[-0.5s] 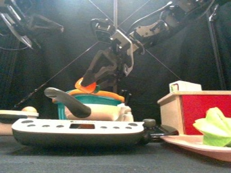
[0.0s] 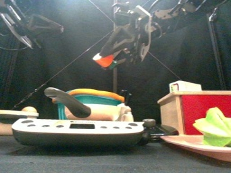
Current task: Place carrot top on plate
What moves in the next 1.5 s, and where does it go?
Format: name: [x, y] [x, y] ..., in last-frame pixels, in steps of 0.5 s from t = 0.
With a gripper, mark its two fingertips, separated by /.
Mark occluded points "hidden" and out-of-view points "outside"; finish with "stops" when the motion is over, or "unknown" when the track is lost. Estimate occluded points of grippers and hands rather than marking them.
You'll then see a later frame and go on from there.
orange toy carrot top: [105, 61] [181, 56] [227, 96] hidden
right gripper: [102, 55]/[105, 68] [185, 49]/[174, 68] [230, 97]/[224, 108] [230, 122]/[224, 125]

